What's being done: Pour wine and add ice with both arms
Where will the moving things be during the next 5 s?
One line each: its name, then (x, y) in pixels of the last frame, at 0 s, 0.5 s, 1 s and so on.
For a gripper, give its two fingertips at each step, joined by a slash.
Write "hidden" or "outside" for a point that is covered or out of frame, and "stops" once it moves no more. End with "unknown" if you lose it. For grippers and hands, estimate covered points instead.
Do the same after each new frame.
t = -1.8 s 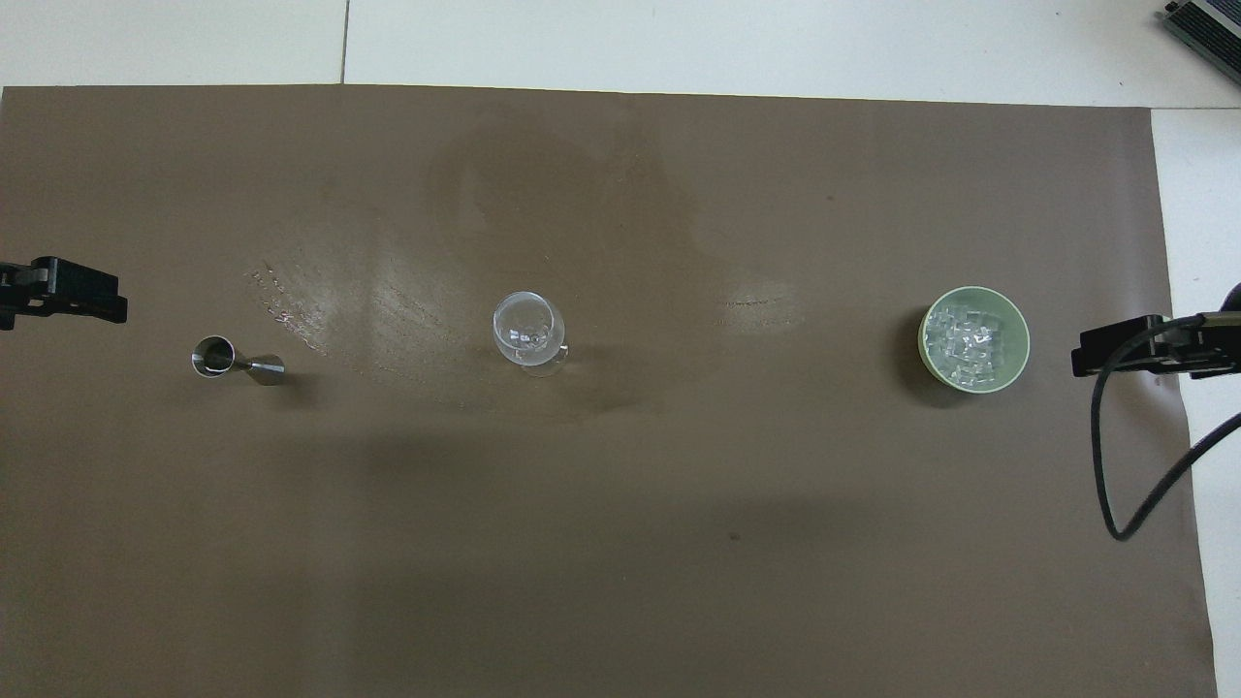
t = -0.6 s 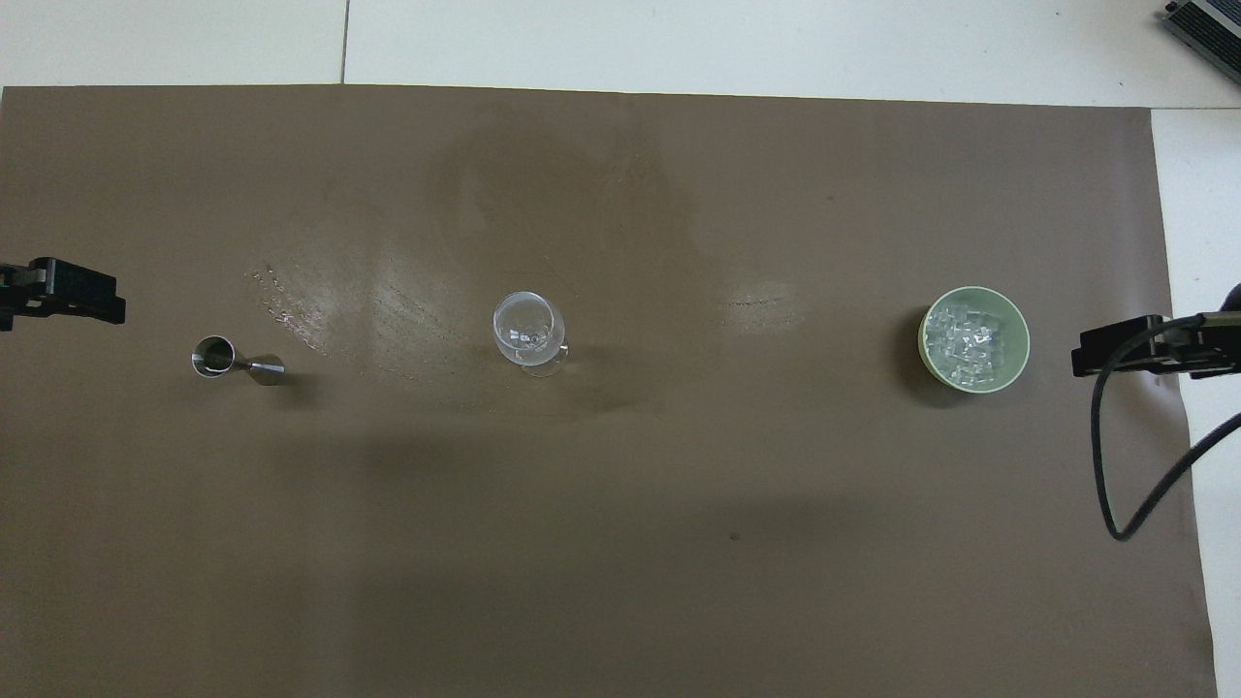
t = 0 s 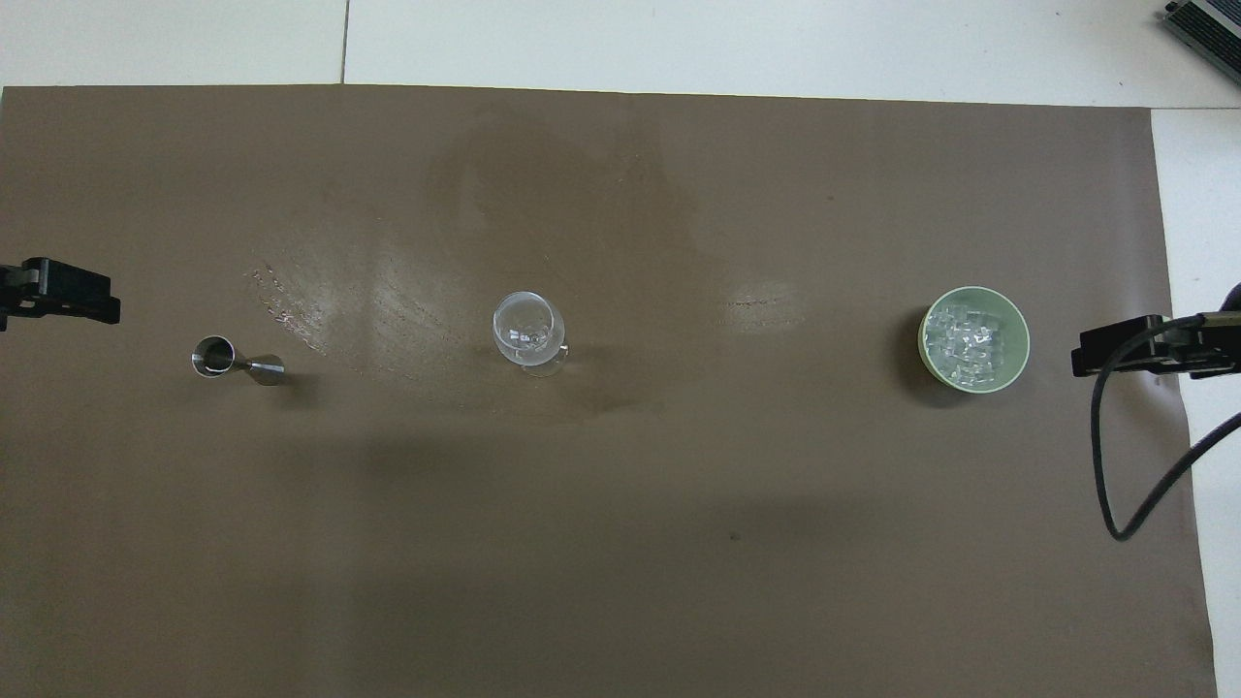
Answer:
robot's left gripper: (108, 310)/(1, 318) (113, 312)/(7, 319) (102, 324)/outside (91, 301)/outside (71, 302)/(24, 399) (106, 339)/(71, 437) (124, 327)/(99, 415) (124, 293)/(102, 384) (104, 277)/(82, 371) (91, 285)/(79, 376) (107, 301)/(102, 387)

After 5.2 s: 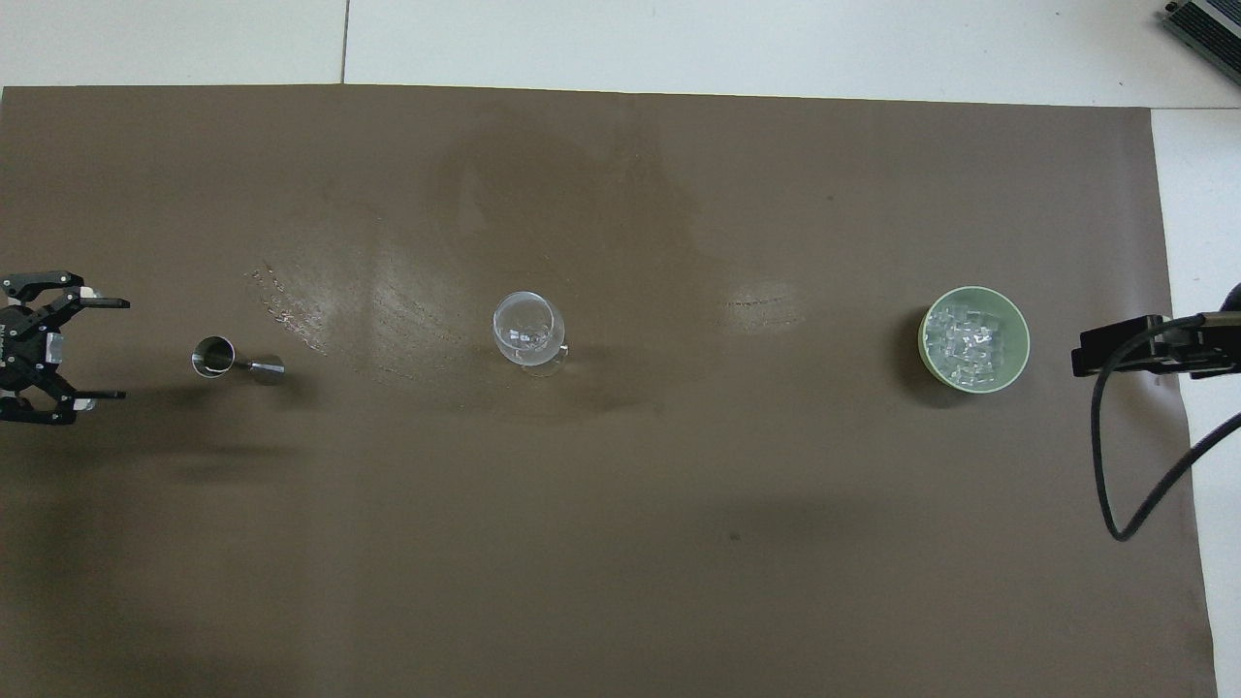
robot's left gripper: (127, 309)/(122, 391) (156, 320)/(151, 399) (179, 332)/(175, 406) (205, 331)/(202, 402) (228, 332)/(226, 402) (239, 331)/(239, 400) (247, 325)/(249, 395) (254, 338)/(256, 384) (256, 346)/(258, 375) (256, 351)/(257, 367) (259, 343)/(259, 359)

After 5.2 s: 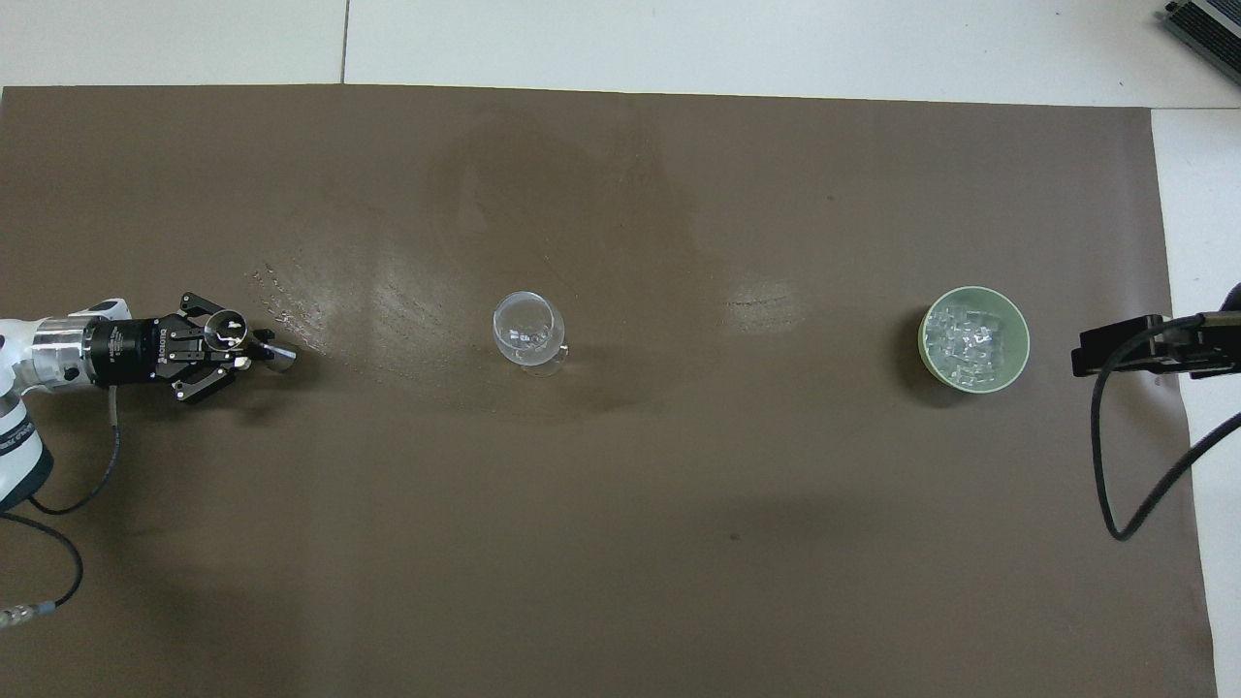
steel jigger: (248, 341) (269, 311) (301, 304) (329, 300) (357, 295) (411, 289) (451, 292) (456, 298) (455, 303) (461, 305) (472, 305)
robot's left gripper: (268, 336)/(267, 352) (294, 309)/(293, 326) (330, 296)/(328, 315) (362, 292)/(361, 311) (392, 285)/(391, 305) (432, 282)/(432, 301) (462, 285)/(462, 304) (455, 292)/(454, 311) (456, 294)/(456, 313) (462, 295)/(461, 314) (467, 298)/(466, 317)

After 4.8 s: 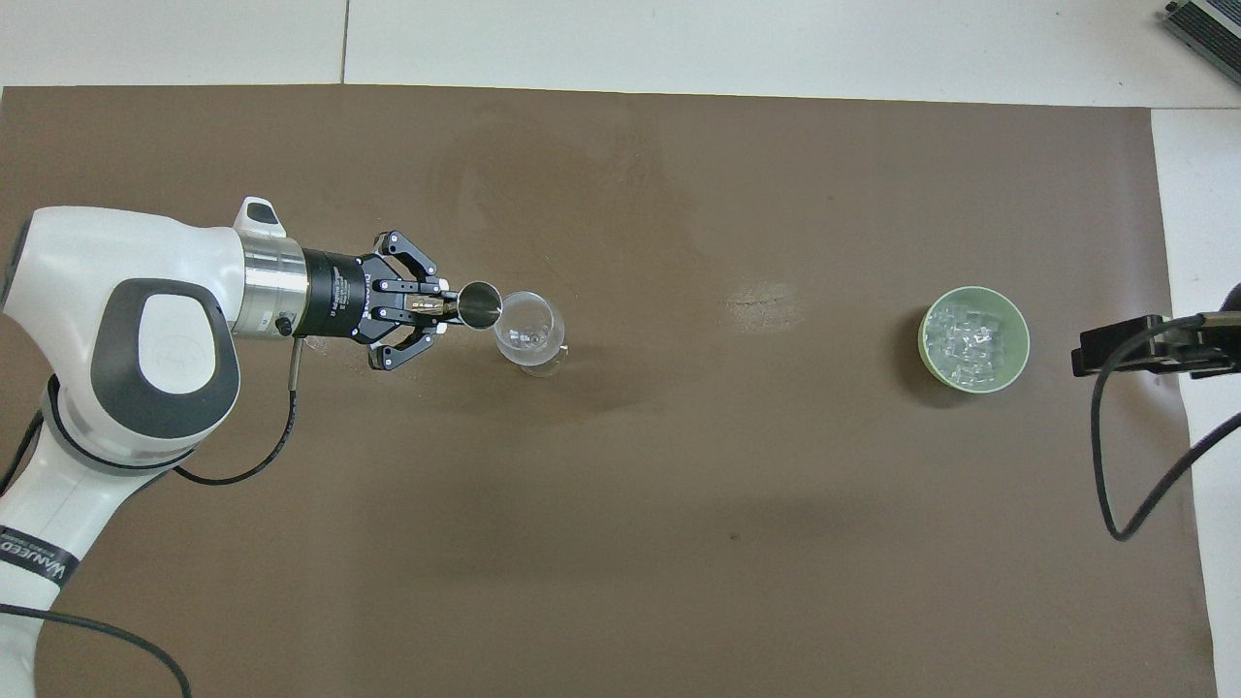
steel jigger: (465, 306) (482, 303) (481, 299) (483, 304) (484, 308) (485, 306) (497, 306) (484, 299) (481, 304) (493, 302) (494, 302)
robot's left gripper: (465, 297)/(464, 316) (471, 294)/(471, 313) (468, 288)/(467, 307) (470, 292)/(468, 310) (462, 290)/(458, 308) (458, 284)/(453, 302) (474, 282)/(467, 301) (454, 271)/(447, 290) (447, 273)/(438, 291) (463, 268)/(453, 286) (468, 263)/(456, 281)
robot's right gripper: (1191, 364)/(1082, 362) (1191, 364)/(1082, 362) (1191, 364)/(1082, 362) (1191, 364)/(1082, 362) (1191, 364)/(1082, 362) (1191, 364)/(1082, 362) (1191, 364)/(1082, 362) (1193, 364)/(1083, 362) (1207, 366)/(1097, 362) (1221, 364)/(1110, 358) (1222, 353)/(1112, 347)

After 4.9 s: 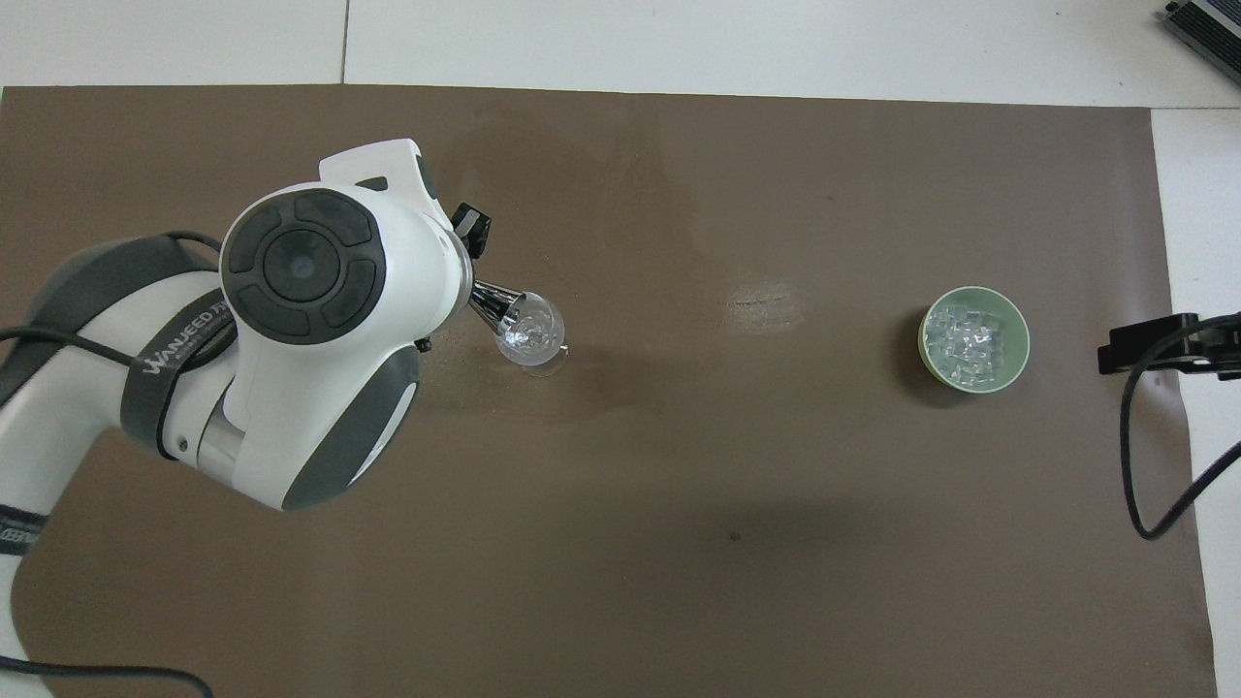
steel jigger: (493, 302) (502, 299) (446, 286) (399, 287) (362, 293) (331, 300) (291, 295) (254, 290) (236, 296) stops
robot's left gripper: (468, 264)/(457, 281) (460, 263)/(449, 280) (414, 262)/(407, 281) (392, 278)/(388, 296) (364, 284)/(364, 303) (337, 294)/(338, 314) (295, 282)/(298, 300) (273, 280)/(276, 299) (259, 289)/(261, 306) stops
robot's right gripper: (1223, 356)/(1113, 350) (1191, 342)/(1087, 336) (1138, 324)/(1045, 339) (1088, 319)/(1009, 351) (1053, 308)/(984, 342) (1023, 316)/(960, 349) (1014, 323)/(957, 353) (1004, 330)/(960, 353) (998, 329)/(964, 347) (990, 333)/(970, 344) (990, 331)/(974, 339)

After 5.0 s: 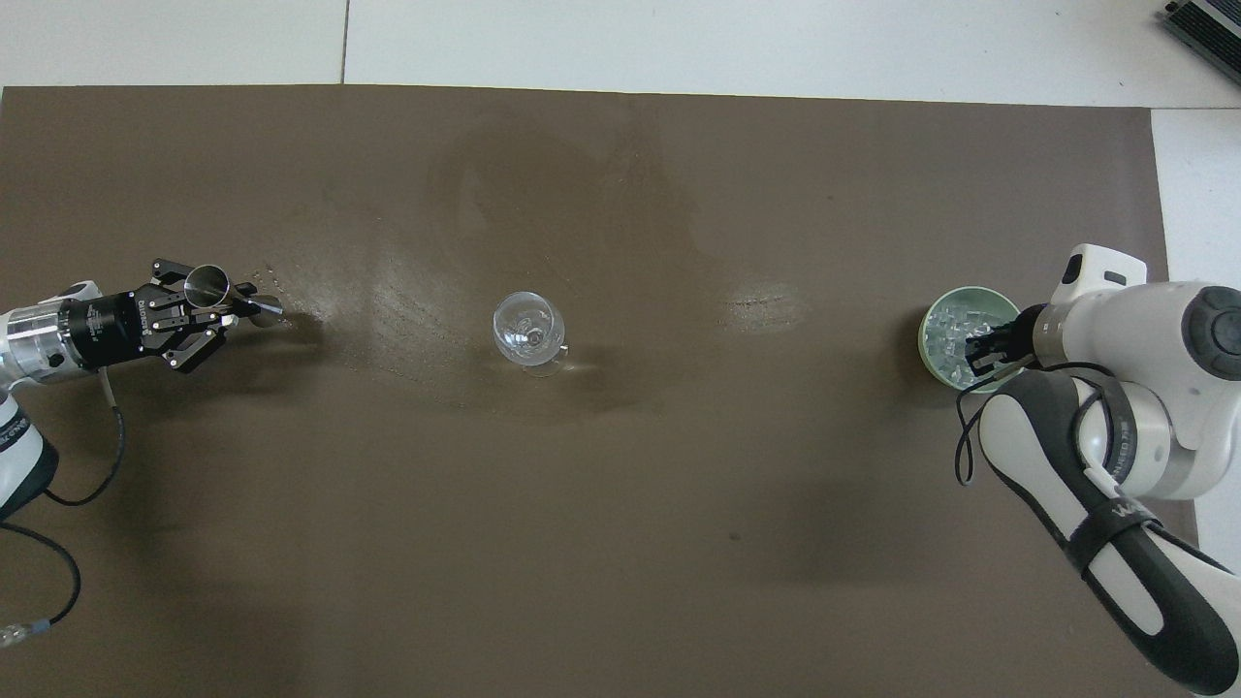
robot's left gripper: (255, 291)/(258, 306) (264, 296)/(267, 311) (262, 296)/(266, 311) (253, 292)/(261, 330) (222, 283)/(232, 350) (184, 282)/(189, 353) (148, 298)/(137, 372) (136, 323)/(94, 388) (151, 312)/(87, 361) (187, 282)/(108, 308) (229, 285)/(139, 290)
robot's right gripper: (991, 330)/(974, 339) (1011, 320)/(993, 326) (987, 313)/(967, 319) (950, 314)/(929, 317) (929, 297)/(907, 299) (824, 294)/(801, 292) (702, 282)/(679, 276) (602, 303)/(581, 296) (558, 306)/(537, 298) (535, 320)/(514, 313) (530, 323)/(508, 316)

